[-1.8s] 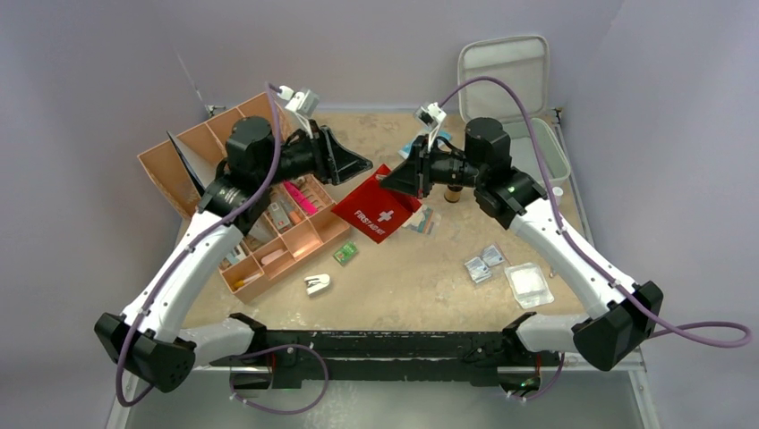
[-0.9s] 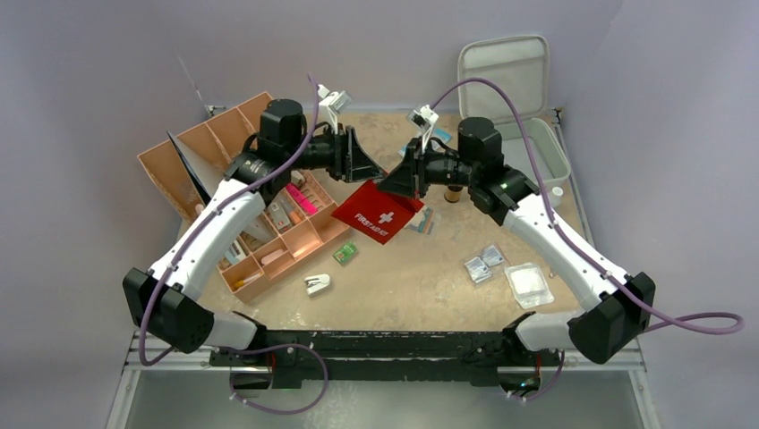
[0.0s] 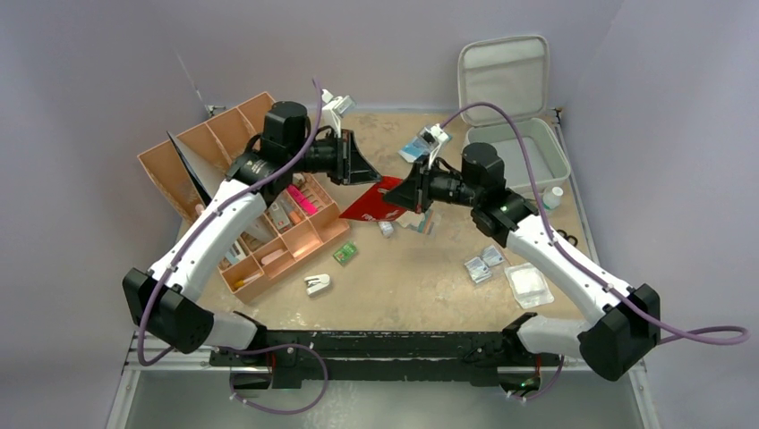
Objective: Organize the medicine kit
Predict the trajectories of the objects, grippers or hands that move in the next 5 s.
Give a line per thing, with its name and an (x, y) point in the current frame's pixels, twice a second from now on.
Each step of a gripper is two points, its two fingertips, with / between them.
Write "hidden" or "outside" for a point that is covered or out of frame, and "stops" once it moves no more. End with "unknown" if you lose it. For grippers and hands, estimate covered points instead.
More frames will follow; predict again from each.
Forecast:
red first aid pouch: (376, 200) (379, 212) (381, 221) (384, 220) (386, 218) (375, 211) (371, 207) (368, 201) (367, 193) (362, 167) (363, 158)
robot's left gripper: (380, 175)/(381, 175) (371, 169)/(377, 175) (374, 192)/(379, 200) (380, 191)/(384, 198) (382, 198)/(382, 198) (378, 192)/(378, 192) (378, 182)/(379, 183) (376, 172)/(377, 173) (371, 164)/(372, 165) (357, 139)/(357, 139) (354, 128)/(355, 128)
robot's right gripper: (383, 196)/(383, 196) (391, 209)/(391, 209) (389, 200)/(389, 200) (388, 199)/(388, 199) (388, 201)/(388, 201) (387, 201)/(387, 201) (387, 196)/(387, 196) (386, 189)/(386, 189) (388, 190)/(388, 190) (405, 195)/(405, 195) (404, 192)/(406, 192)

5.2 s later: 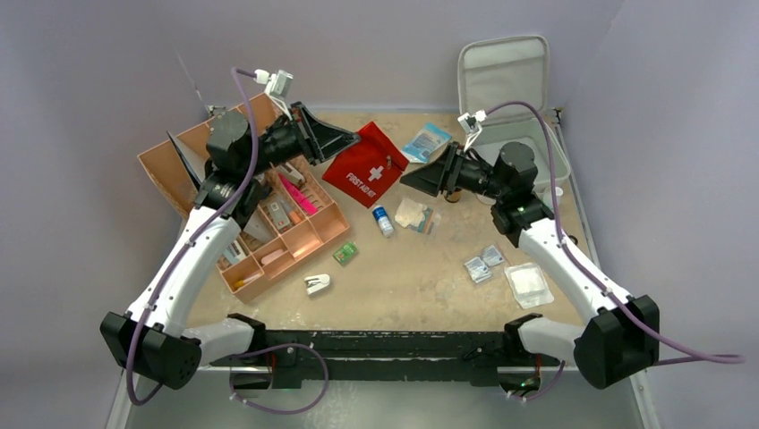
red first aid pouch: (366, 165) (365, 167) (364, 172) (365, 180) (366, 189) (365, 191) (358, 178) (389, 221) (404, 212) (454, 183) (482, 164)
robot's left gripper: (358, 134)/(358, 134) (366, 141)/(366, 141) (368, 140)/(368, 140) (366, 145)/(366, 145) (365, 153)/(365, 153) (362, 151)/(363, 151) (349, 133)/(349, 133) (335, 121)/(335, 121) (343, 151)/(347, 154) (349, 181)/(362, 194) (334, 201)/(353, 213)
robot's right gripper: (401, 177)/(406, 175) (391, 168)/(396, 164) (384, 173)/(386, 169) (386, 179)/(387, 179) (390, 187)/(390, 187) (394, 190)/(394, 190) (400, 204)/(400, 204) (403, 208)/(403, 208) (412, 189)/(412, 189) (457, 158)/(457, 158) (496, 141)/(496, 141)

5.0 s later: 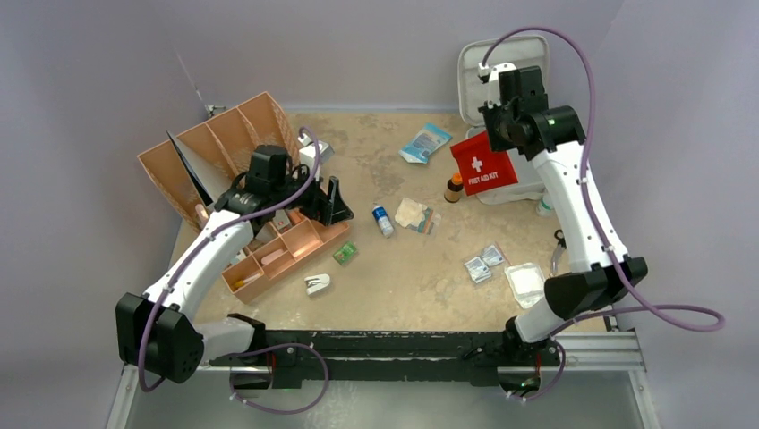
red first aid pouch: (484, 162) (490, 150) (495, 140) (497, 141) (506, 143) (507, 152) stops
robot's right gripper: (498, 139)/(498, 139) (517, 124)/(517, 124) (533, 113)/(533, 113) (532, 123)/(532, 123) (545, 128)/(545, 128) (538, 124)/(549, 121) (525, 127)/(536, 127) (494, 171)/(499, 171) (502, 170)/(507, 171) (506, 166)/(516, 167) (495, 163)/(515, 166)

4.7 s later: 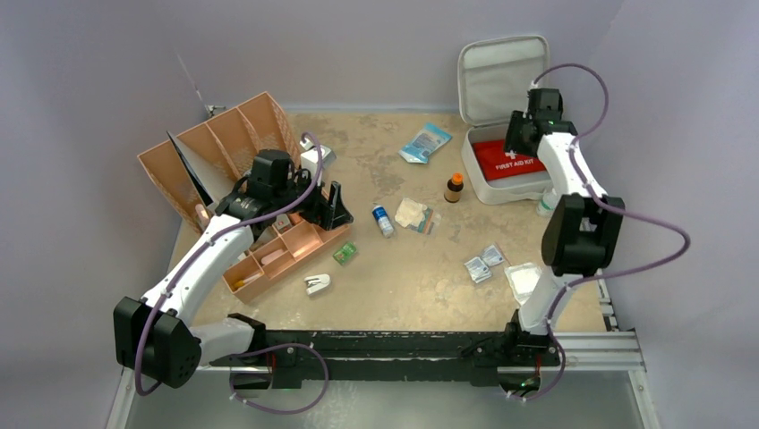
brown bottle with orange cap: (453, 188) (453, 188) (453, 188) (455, 188) (461, 176) (480, 154) hidden hidden (517, 178) stops
robot's right gripper: (508, 150)/(525, 153) (466, 175)/(498, 179) (455, 182)/(475, 183) (456, 178)/(466, 178) (459, 176)/(468, 176) (480, 143)/(490, 141) (507, 155)/(515, 152) (526, 158)/(534, 154) (528, 173)/(537, 168) (518, 188)/(538, 181) (505, 172)/(519, 169)

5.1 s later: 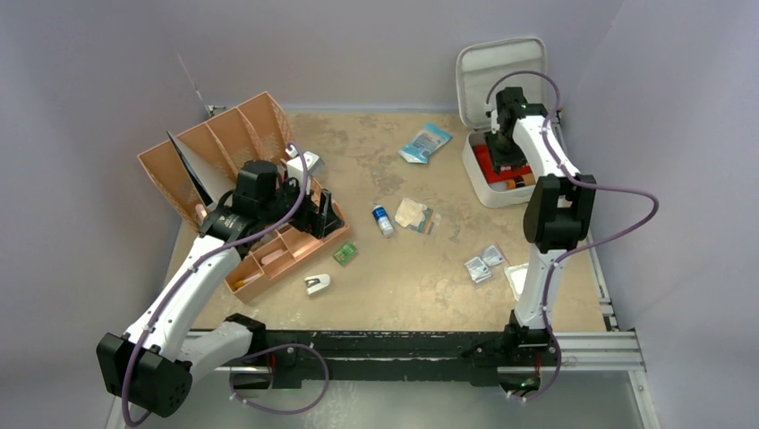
brown bottle with orange cap: (521, 181) (517, 181) hidden hidden (541, 177) hidden hidden (541, 177) stops
robot's right gripper: (499, 174)/(512, 171) (502, 191)/(507, 190) (523, 188)/(528, 187) (527, 189)/(532, 188) (524, 162)/(537, 162) (479, 163)/(492, 165) (530, 184)/(547, 194) (548, 186)/(565, 195) (555, 184)/(567, 190) (555, 187)/(570, 193) (556, 189)/(574, 195)

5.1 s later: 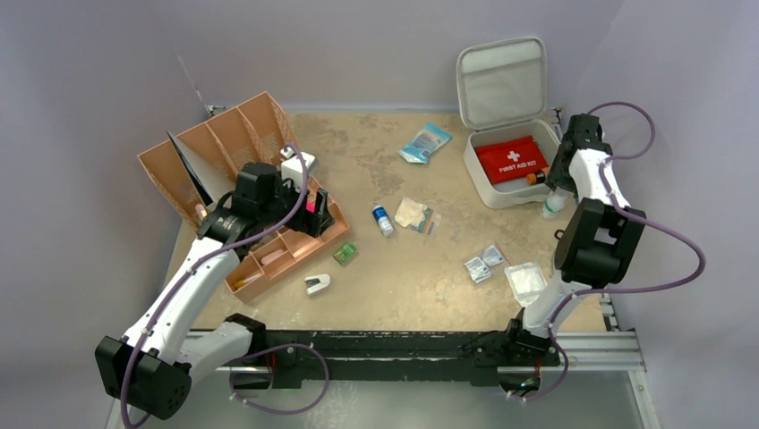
white bottle with green label: (555, 201) (555, 203) (556, 203) (546, 174) (526, 151) (518, 167) (517, 178) (512, 182) stops
robot's right gripper: (557, 189)/(575, 195) (553, 194)/(568, 198) (558, 191)/(567, 193) (570, 168)/(580, 170) (527, 139)/(537, 138) (512, 163)/(521, 161) (515, 177)/(523, 174) (504, 185)/(518, 182) (499, 193)/(516, 189) (503, 195)/(516, 193) (510, 192)/(523, 189)

